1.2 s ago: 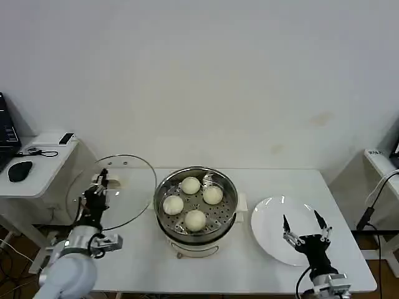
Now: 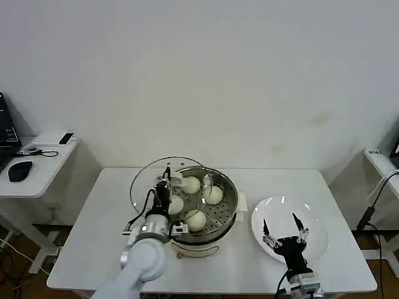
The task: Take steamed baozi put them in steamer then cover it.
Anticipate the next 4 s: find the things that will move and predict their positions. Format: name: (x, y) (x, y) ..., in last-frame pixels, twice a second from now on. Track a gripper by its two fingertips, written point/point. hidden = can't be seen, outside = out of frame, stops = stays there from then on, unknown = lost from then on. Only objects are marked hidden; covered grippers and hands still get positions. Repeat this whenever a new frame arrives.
glass lid with white handle: (171, 189) (186, 195) (195, 199) stops
robot's left gripper: (170, 171)/(170, 171) (191, 175)/(191, 175) (199, 179)/(199, 179) (199, 183)/(199, 183) (195, 175)/(198, 191) (184, 178)/(189, 193) (148, 184)/(165, 197) (109, 209)/(136, 211) (96, 222)/(122, 220)
robot's right gripper: (267, 216)/(292, 211) (263, 218)/(287, 213) (261, 219)/(284, 214) (258, 219)/(282, 214) (256, 220)/(280, 214) (255, 220)/(278, 215) (261, 224)/(284, 218) (270, 228)/(294, 223) (267, 235)/(291, 228)

